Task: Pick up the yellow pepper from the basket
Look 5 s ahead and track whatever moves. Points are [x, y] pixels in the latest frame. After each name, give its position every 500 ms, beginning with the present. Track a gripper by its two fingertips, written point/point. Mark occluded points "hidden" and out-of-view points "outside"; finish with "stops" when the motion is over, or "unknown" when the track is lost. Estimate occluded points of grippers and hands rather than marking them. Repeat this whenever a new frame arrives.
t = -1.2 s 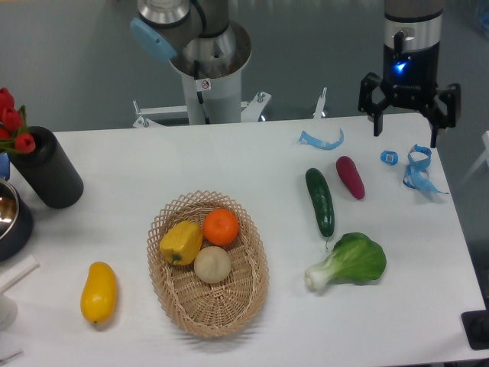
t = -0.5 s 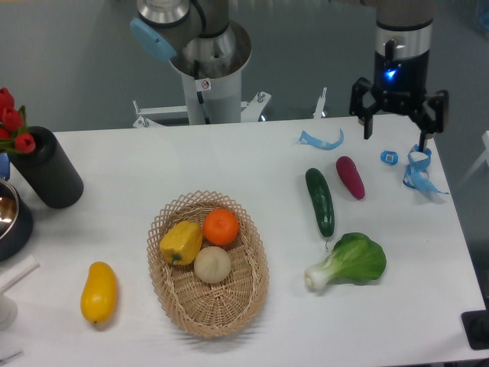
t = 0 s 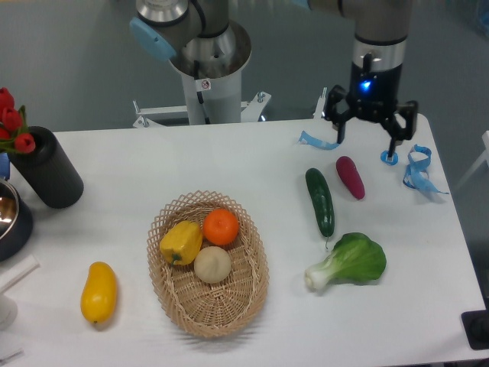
gripper: [390, 154]/[343, 142] [339, 173]/[294, 161] [287, 201]/[243, 191] [239, 234]/[197, 218] [210, 251]/[175, 224] [200, 262]/[168, 234] [200, 258]/[167, 232] [200, 260]/[169, 233] [198, 260]/[167, 233] [194, 259]/[165, 234] [187, 256]/[170, 242]

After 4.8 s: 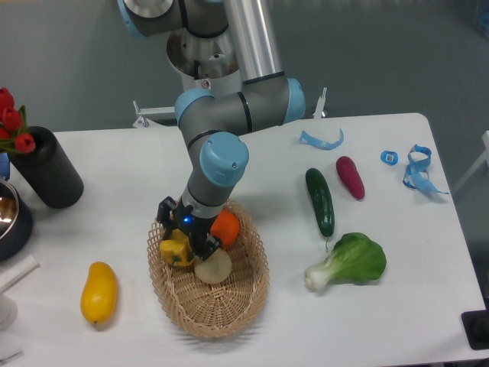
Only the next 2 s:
yellow bell pepper: [179, 245] [182, 246] [191, 245] [232, 242] [267, 240]
gripper: [189, 257]/[168, 239] [186, 255]/[172, 244] [196, 253]/[182, 242] [236, 249]/[217, 240] [308, 239]/[284, 234]

